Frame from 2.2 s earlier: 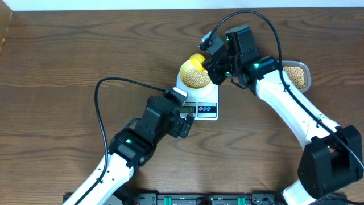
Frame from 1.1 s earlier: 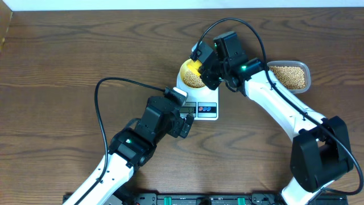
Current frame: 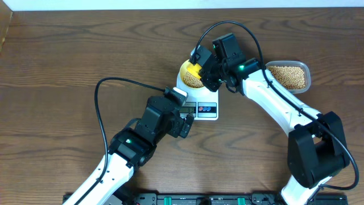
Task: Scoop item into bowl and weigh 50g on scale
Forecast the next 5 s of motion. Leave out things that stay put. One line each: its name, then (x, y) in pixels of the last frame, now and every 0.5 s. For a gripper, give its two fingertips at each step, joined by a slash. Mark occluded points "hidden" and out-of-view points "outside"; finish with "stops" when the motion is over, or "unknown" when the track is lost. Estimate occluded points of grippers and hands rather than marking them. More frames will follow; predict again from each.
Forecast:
yellow measuring scoop: (200, 71) (196, 73) (196, 73) (198, 73) (198, 73) (204, 70) (210, 67) (221, 63) (248, 59) (275, 54) (277, 54)
robot's right gripper: (201, 74)/(201, 74) (196, 77)/(196, 77) (199, 76)/(199, 76) (199, 75)/(199, 75) (200, 74)/(200, 74) (203, 74)/(203, 74) (205, 69)/(205, 69) (224, 64)/(224, 64) (254, 59)/(254, 59) (276, 56)/(276, 56) (278, 56)/(278, 56)

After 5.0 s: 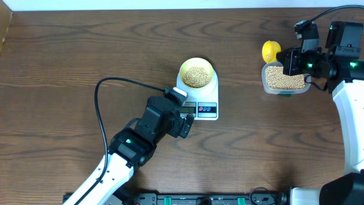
yellow measuring scoop: (277, 54) (276, 61) (290, 72) (303, 74) (303, 70) (299, 68) (296, 73) (293, 79) (294, 83) (297, 85) (298, 86)
robot's right gripper: (278, 56)/(278, 56) (278, 64)/(278, 64) (293, 75)/(293, 75) (303, 76)/(303, 76) (301, 71)/(301, 71) (300, 70)/(300, 70) (298, 70)/(298, 70) (293, 74)/(293, 74) (283, 71)/(296, 80) (287, 72)/(311, 87) (287, 76)/(316, 82)

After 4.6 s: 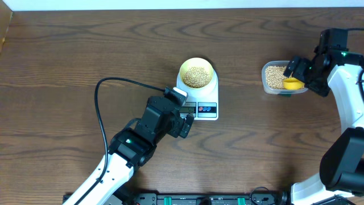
robot's right gripper: (287, 72)/(312, 86) (288, 79)/(317, 83) (291, 82)/(322, 83) (293, 72)/(325, 68) stops

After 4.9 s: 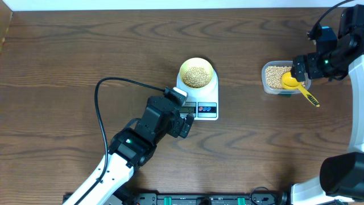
robot's left gripper: (166, 100)/(191, 114) (166, 100)/(191, 114) (166, 100)/(191, 114) (166, 101)/(191, 115) (157, 108)/(184, 119) (132, 108)/(160, 112) (110, 111)/(138, 110) (111, 114)/(139, 114) (114, 115)/(142, 116) (104, 116)/(133, 114) (104, 116)/(132, 114)

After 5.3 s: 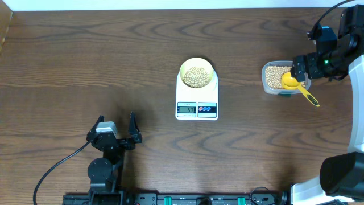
robot's right gripper: (292, 73)/(324, 68) (292, 73)/(324, 68) (291, 59)/(322, 53) (266, 66)/(297, 53) (257, 99)/(286, 85) (256, 114)/(285, 102) (256, 123)/(283, 111) (258, 123)/(287, 111) (269, 116)/(302, 112) (273, 114)/(305, 113) (273, 114)/(305, 113)

